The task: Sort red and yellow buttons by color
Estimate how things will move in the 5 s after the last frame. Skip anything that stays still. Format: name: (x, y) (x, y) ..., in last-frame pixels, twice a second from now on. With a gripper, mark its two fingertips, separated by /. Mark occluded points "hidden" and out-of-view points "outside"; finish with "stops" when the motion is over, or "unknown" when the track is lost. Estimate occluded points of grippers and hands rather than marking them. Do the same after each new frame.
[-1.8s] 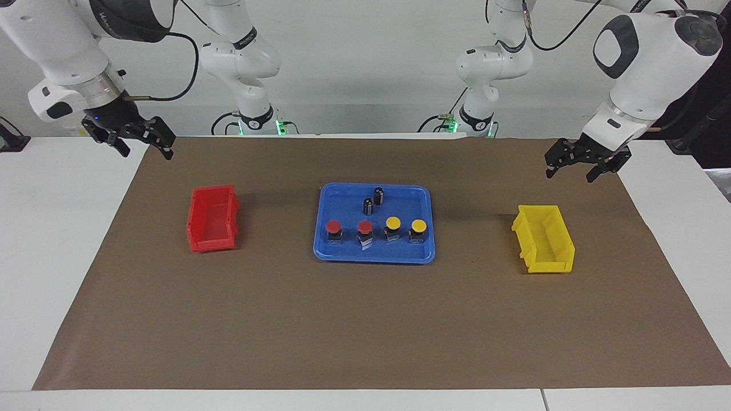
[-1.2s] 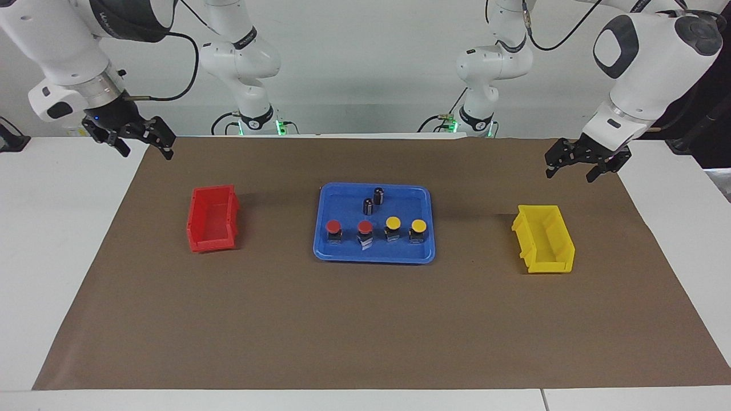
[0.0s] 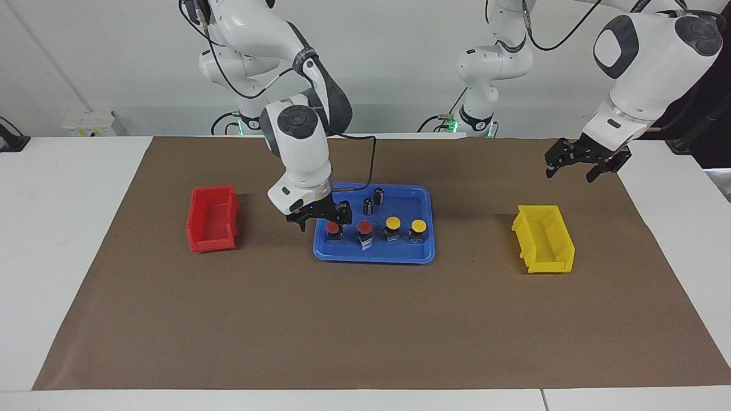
red push button: (333, 232) (333, 232) (333, 232) (333, 232) (264, 204) (216, 194) (208, 197) (215, 204) stops
yellow push button: (418, 231) (418, 231) (418, 231) (418, 231) (418, 231) (418, 231) (418, 231) (418, 230) (426, 221) (471, 211) (549, 206)
robot's left gripper: (551, 175)/(589, 178) (551, 175)/(589, 178) (550, 173)/(588, 176) (550, 172)/(586, 171) (535, 179)/(568, 173) (427, 202)/(452, 194) (412, 227)/(431, 219) (408, 227)/(426, 219) (412, 228)/(423, 223) (462, 203)/(475, 198) (549, 196)/(563, 194)
robot's right gripper: (303, 229)/(338, 231) (315, 233)/(347, 235) (321, 231)/(348, 232) (329, 233)/(341, 233) (268, 212)/(282, 211) (193, 190)/(207, 188) (203, 199)/(216, 197) (210, 208)/(222, 206) (205, 207)/(224, 205) (195, 197)/(218, 194) (305, 205)/(333, 204)

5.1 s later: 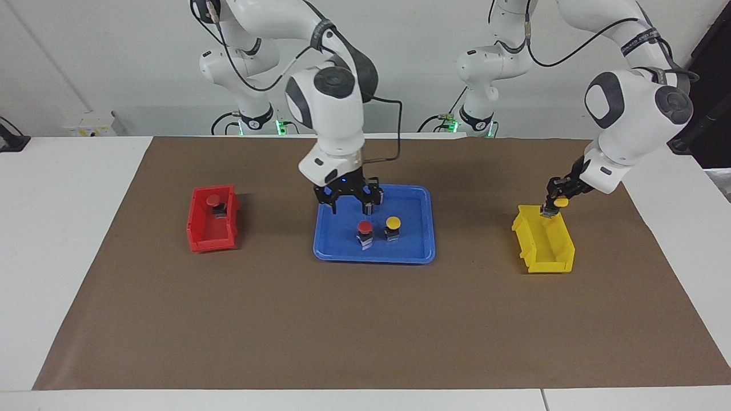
red push button: (364, 234) (364, 234) (364, 234) (364, 233) (342, 231) (233, 216) (205, 218) (210, 220) stops
yellow push button: (554, 208) (546, 217) (539, 223) stops
yellow push button: (393, 228) (393, 228) (393, 228) (393, 228) (393, 228) (393, 228) (393, 228) (393, 228) (393, 228) (402, 226) (472, 202)
robot's left gripper: (552, 199)/(565, 197) (541, 212)/(554, 210) (534, 218)/(547, 216) (533, 219)/(549, 217) (545, 199)/(567, 196) (545, 146)/(583, 146) (454, 177)/(487, 173) (391, 214)/(417, 201) (381, 229)/(403, 218) (389, 230)/(400, 223) (469, 201)/(483, 196)
robot's right gripper: (334, 212)/(361, 211) (357, 228)/(382, 229) (355, 231)/(377, 231) (355, 230)/(373, 230) (335, 227)/(351, 228) (212, 206)/(230, 204) (189, 217)/(204, 214) (200, 215)/(214, 213) (204, 220)/(218, 218) (181, 210)/(216, 206) (142, 160)/(184, 159)

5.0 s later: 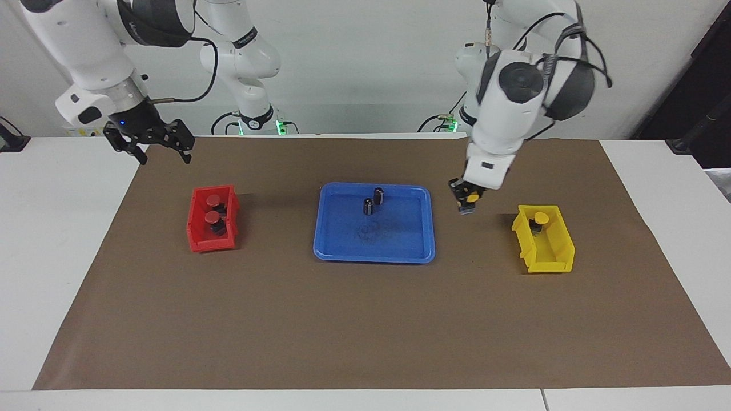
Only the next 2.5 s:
yellow push button: (468, 202) (575, 215) (565, 229) (554, 243) (549, 249) (549, 249)
robot's left gripper: (465, 202)/(479, 196) (574, 213)/(587, 210) (558, 228)/(571, 225) (548, 243)/(561, 241) (543, 248)/(562, 244) (554, 222)/(580, 219)
robot's right gripper: (144, 161)/(185, 160) (122, 156)/(165, 157) stops

